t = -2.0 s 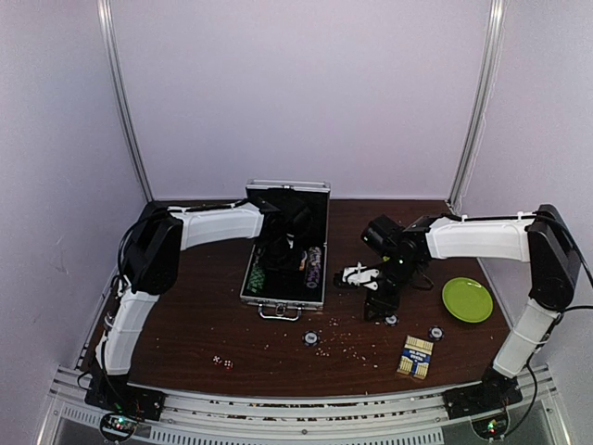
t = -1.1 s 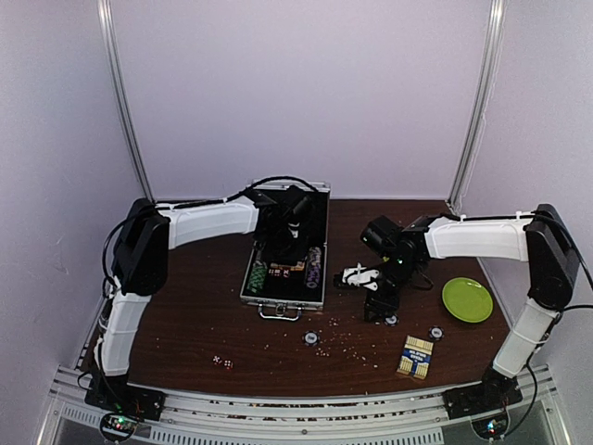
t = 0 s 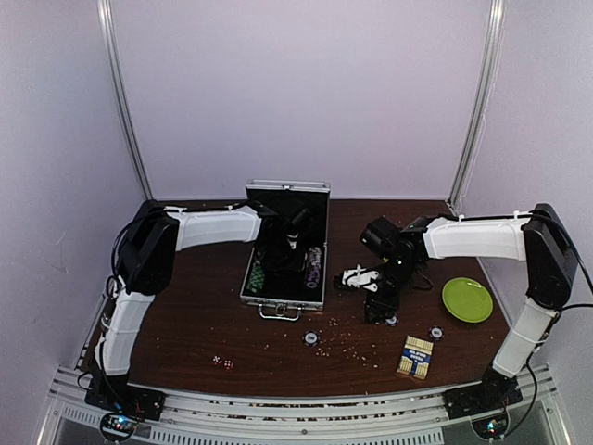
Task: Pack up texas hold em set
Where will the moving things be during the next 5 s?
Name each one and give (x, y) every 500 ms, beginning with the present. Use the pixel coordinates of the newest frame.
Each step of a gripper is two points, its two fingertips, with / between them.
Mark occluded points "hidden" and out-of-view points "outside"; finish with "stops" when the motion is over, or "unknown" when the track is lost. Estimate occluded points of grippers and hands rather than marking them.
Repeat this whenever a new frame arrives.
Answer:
red die: (217, 360) (217, 360) (217, 360) hidden hidden hidden hidden hidden hidden hidden (292, 274)
left gripper: (286, 273)/(290, 273) (254, 294)/(262, 291) (212, 352)/(224, 350) (214, 362)/(225, 360) (224, 357)/(232, 355) (256, 314)/(264, 312) (281, 276)/(288, 275) (285, 274)/(293, 274) (286, 274)/(294, 274) (288, 273)/(296, 273) (292, 267)/(299, 266)

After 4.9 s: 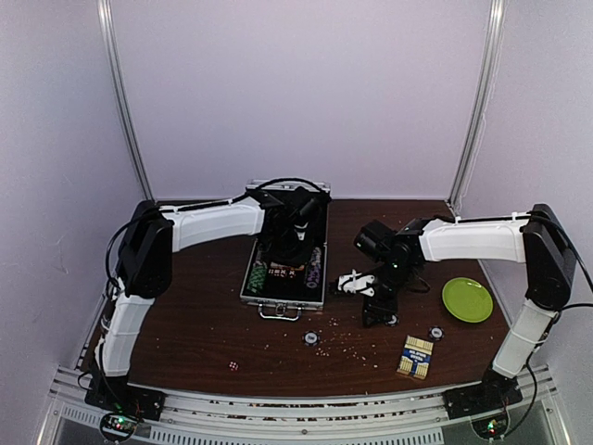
left gripper: (292, 266)/(299, 265) (294, 273)/(297, 273) (291, 270)/(295, 270) (269, 287)/(275, 285) (227, 360)/(237, 357) (227, 368)/(237, 365) (230, 364)/(238, 361) (242, 345)/(250, 342) (272, 300)/(279, 298) (292, 271)/(300, 270) (293, 273)/(301, 272)

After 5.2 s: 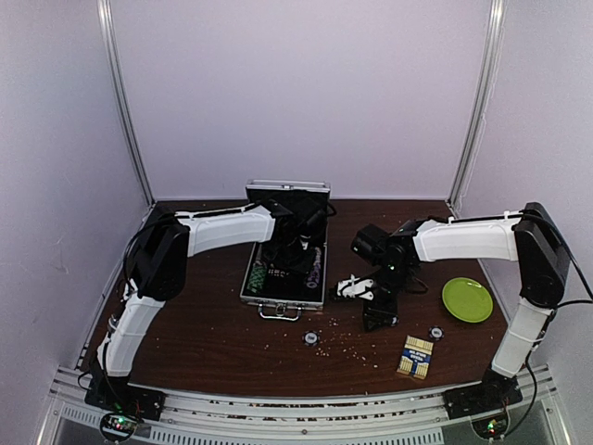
left gripper: (294, 274)/(301, 273) (294, 273)/(301, 272) (295, 271)/(302, 270) (298, 272)/(303, 271) (298, 274)/(302, 273) (296, 273)/(299, 273) (288, 272)/(292, 272) (270, 280)/(275, 279) (254, 289)/(260, 288) stops
right gripper: (366, 330)/(372, 322) (366, 330)/(373, 322) (367, 331)/(373, 323) (367, 332)/(373, 324) (367, 333)/(373, 324) (367, 333)/(373, 325) (369, 333)/(376, 325) (383, 331)/(389, 320) (402, 334)/(408, 321) (437, 367)/(429, 347) (421, 368)/(411, 348)

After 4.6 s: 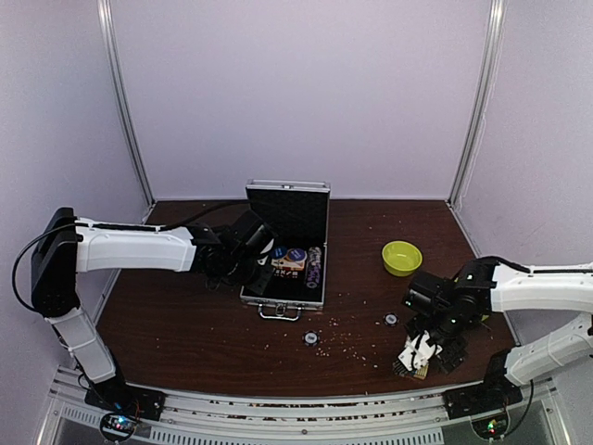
blue and yellow card box: (415, 357) (403, 357) (401, 358) (402, 360) (403, 362) (389, 351) (329, 310) (285, 280) (283, 281) stops
left gripper: (256, 293)/(261, 291) (256, 293)/(262, 291) (257, 293)/(263, 291) (255, 295)/(261, 293) (244, 300)/(250, 299) (227, 307)/(234, 305) (219, 310)/(226, 308) (213, 311)/(220, 311) stops
right gripper: (441, 372)/(429, 350) (413, 366)/(405, 348) (404, 368)/(398, 348) (404, 370)/(400, 351) (404, 370)/(400, 352) (391, 359)/(388, 342) (329, 317)/(329, 300) (284, 288)/(286, 270) (282, 290)/(284, 272) (282, 294)/(284, 277) (282, 295)/(284, 276)

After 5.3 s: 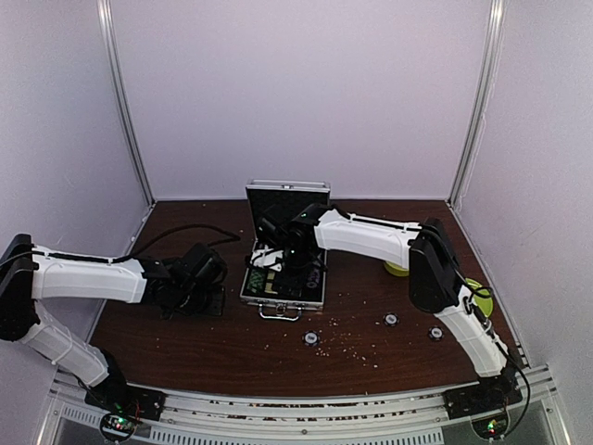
left gripper: (216, 315)/(222, 314) (216, 316)/(222, 315) (218, 315)/(224, 314) (220, 314)/(226, 313) (220, 314)/(226, 313) (219, 311)/(225, 310) (227, 306)/(233, 305) (239, 303)/(247, 302) stops
right gripper: (283, 295)/(284, 275) (279, 291)/(283, 273) (283, 276)/(286, 262) (284, 275)/(286, 267) (284, 280)/(286, 273) (305, 277)/(309, 267) (365, 311)/(368, 296) (402, 330)/(405, 316) (391, 331)/(392, 316) (389, 328)/(390, 314) (386, 327)/(388, 315)

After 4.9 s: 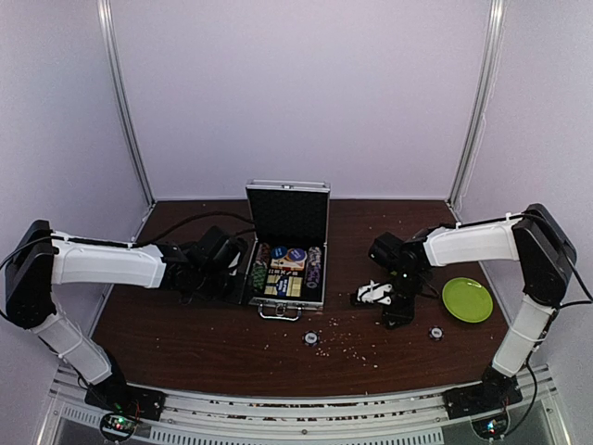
purple poker chip: (391, 320) (376, 317) hidden hidden (314, 292) hidden hidden hidden hidden (312, 280) (312, 280)
left gripper: (239, 304)/(246, 303) (238, 305)/(246, 304) (231, 309)/(238, 308) stops
right gripper: (388, 327)/(390, 315) (374, 323)/(376, 312) (316, 293)/(319, 283) (312, 294)/(314, 285) (308, 288)/(311, 279) (310, 295)/(313, 288) (310, 295)/(312, 288) (309, 287)/(312, 281) (309, 284)/(312, 278) (332, 281)/(334, 273) (412, 326)/(414, 315)

